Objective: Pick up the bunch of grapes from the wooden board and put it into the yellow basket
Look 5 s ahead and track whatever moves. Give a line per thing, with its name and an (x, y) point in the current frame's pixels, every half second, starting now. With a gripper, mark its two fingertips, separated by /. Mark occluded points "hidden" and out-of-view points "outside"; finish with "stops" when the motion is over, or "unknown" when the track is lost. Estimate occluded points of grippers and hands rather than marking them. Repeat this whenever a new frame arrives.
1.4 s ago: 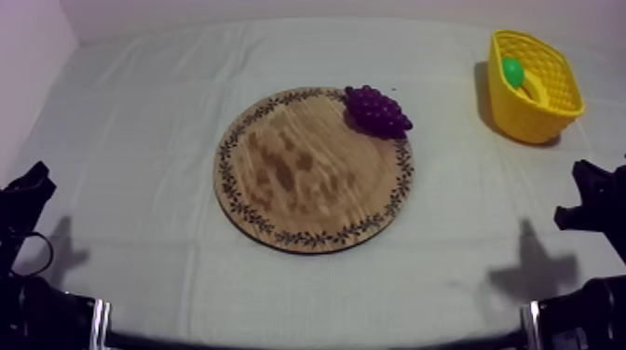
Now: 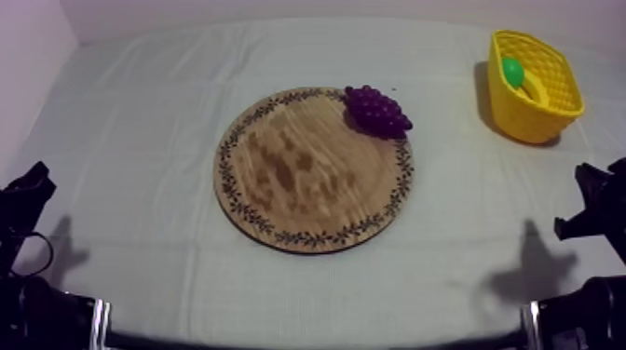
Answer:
purple bunch of grapes: (378, 111) (378, 111) (378, 111) (378, 111) (378, 111) (378, 111) (378, 111) (378, 111) (378, 111) (381, 104) (389, 85)
robot's right gripper: (586, 175)/(587, 175) (588, 177)/(588, 176) (615, 118)/(615, 118) (615, 59)/(615, 59) (576, 29)/(577, 29) (501, 44)/(501, 44) (422, 50)/(424, 49) (377, 70)/(422, 46) (364, 107)/(407, 80) (355, 129)/(396, 101) (367, 110)/(395, 92)

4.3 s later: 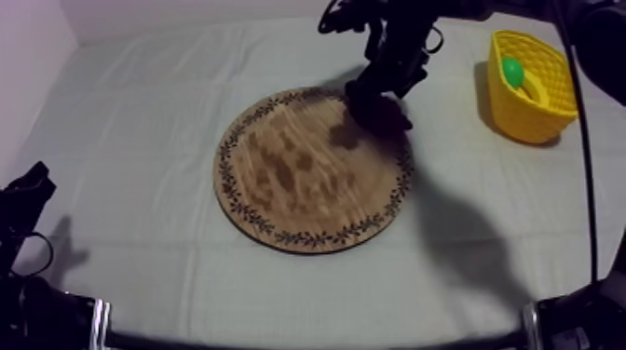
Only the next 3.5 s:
purple bunch of grapes: (378, 111) (385, 92) (429, 72) (524, 50) (550, 60) (529, 91) (524, 97) (524, 97)
robot's right gripper: (360, 122)/(402, 94) (360, 123)/(388, 104) (407, 66)/(438, 50) (529, 24)/(560, 22) (534, 58)/(573, 60) (563, 37)/(595, 41) (597, 50)/(603, 50) (581, 154)/(582, 154)

